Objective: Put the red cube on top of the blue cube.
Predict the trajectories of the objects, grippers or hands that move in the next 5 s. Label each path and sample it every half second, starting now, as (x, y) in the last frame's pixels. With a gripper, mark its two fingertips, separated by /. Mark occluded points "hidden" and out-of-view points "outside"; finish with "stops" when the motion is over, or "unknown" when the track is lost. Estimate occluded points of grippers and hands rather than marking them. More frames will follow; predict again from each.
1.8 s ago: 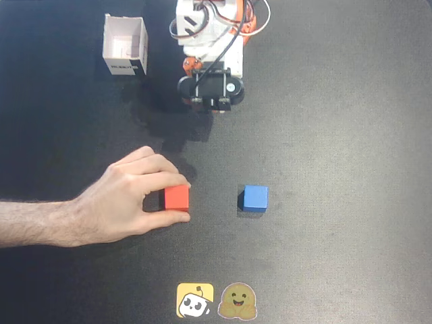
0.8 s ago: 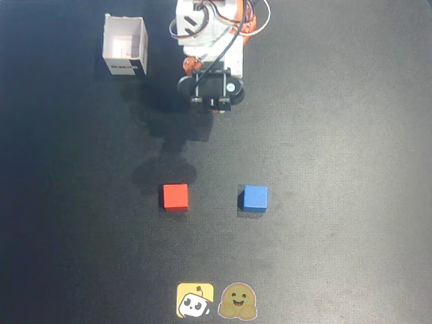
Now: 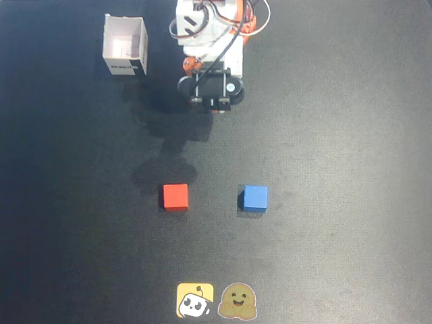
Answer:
red cube: (175, 197) (175, 197) (175, 197) (175, 197) (175, 197) (175, 197) (175, 197) (175, 197) (175, 198) (178, 200) (198, 202)
gripper: (212, 116)/(212, 116) (212, 116)/(212, 116) (212, 122)/(212, 121) (200, 160)/(204, 139) (191, 198)/(198, 170) (189, 210)/(195, 182) (189, 213)/(195, 185) (186, 214)/(193, 188) (182, 215)/(186, 200) (181, 219)/(185, 203) (203, 226)/(207, 210)

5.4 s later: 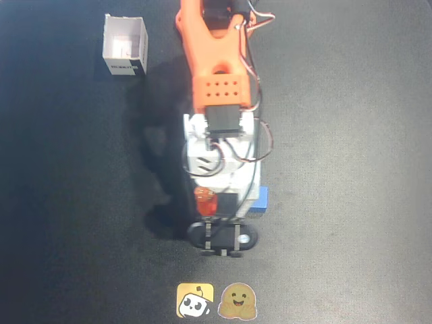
red cube: (221, 205) (224, 206) (235, 203) (251, 192) (252, 190) (255, 190) stops
gripper: (228, 229)/(231, 213) (236, 235)/(239, 219) (245, 228)/(247, 212) (264, 211)/(264, 195) (263, 207)/(263, 192) (266, 207)/(266, 192) (269, 207)/(268, 190) (269, 207)/(269, 189) (269, 207)/(269, 188) (271, 197)/(270, 177) (233, 143)/(234, 128)

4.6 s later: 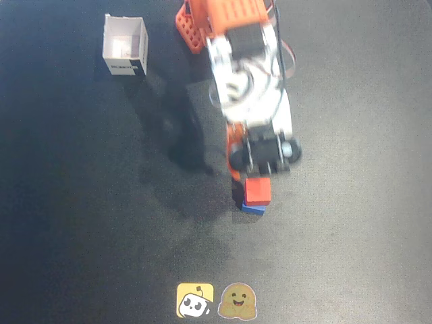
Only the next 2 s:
gripper: (269, 187)/(268, 167) (228, 135)/(229, 122) (215, 130)/(216, 122) (209, 129)/(209, 129) (210, 116)/(210, 116)

